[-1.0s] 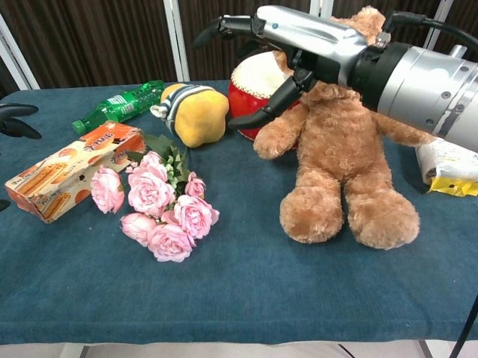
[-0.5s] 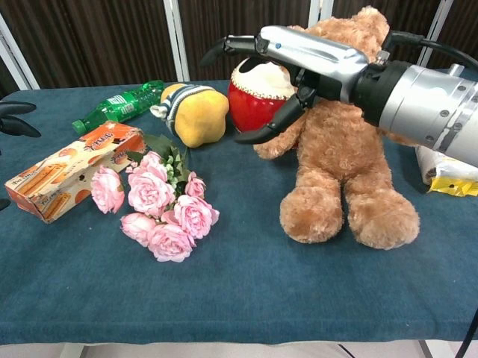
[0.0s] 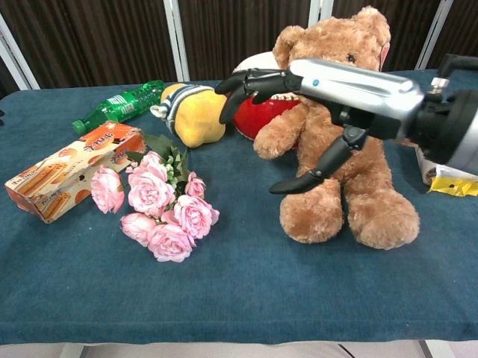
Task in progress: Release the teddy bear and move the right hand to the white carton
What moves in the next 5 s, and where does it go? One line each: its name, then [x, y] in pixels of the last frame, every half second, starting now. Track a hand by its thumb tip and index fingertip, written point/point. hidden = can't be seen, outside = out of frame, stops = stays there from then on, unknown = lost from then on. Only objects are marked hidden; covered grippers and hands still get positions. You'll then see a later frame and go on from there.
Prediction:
right robot hand: [270, 189]/[223, 122] [369, 192]/[330, 130] outside outside [471, 145]/[463, 104] [432, 146]/[425, 106] [411, 149]/[410, 113] [415, 131]/[418, 102] [412, 131]/[415, 103] [413, 137]/[415, 108] [414, 141]/[415, 112]

